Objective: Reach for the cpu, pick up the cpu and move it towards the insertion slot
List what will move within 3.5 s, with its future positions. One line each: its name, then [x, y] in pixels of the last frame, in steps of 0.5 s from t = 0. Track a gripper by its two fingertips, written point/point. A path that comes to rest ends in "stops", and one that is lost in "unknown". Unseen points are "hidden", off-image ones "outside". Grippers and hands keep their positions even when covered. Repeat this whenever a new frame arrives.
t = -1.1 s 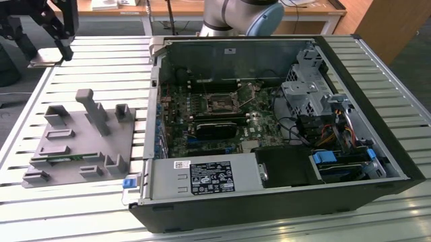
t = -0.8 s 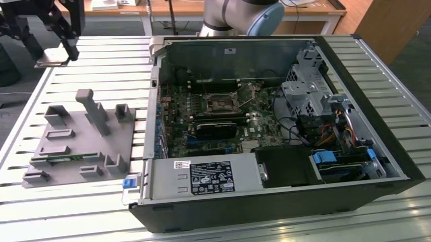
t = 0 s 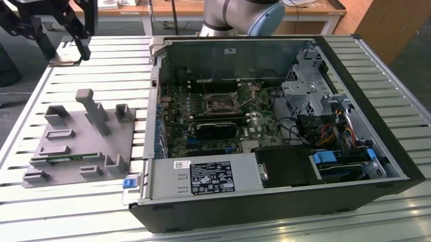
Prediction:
silver square CPU: [66, 57] [73, 57] [79, 57] [86, 57] [93, 56] [100, 56] [107, 56] [111, 56]
gripper: [88, 54]/[58, 55] [94, 54]/[65, 55] [101, 54]/[71, 54] [107, 54]/[78, 54] [113, 54]/[84, 54] [119, 54]/[91, 54] [127, 53]/[98, 54] [133, 53]/[105, 54]

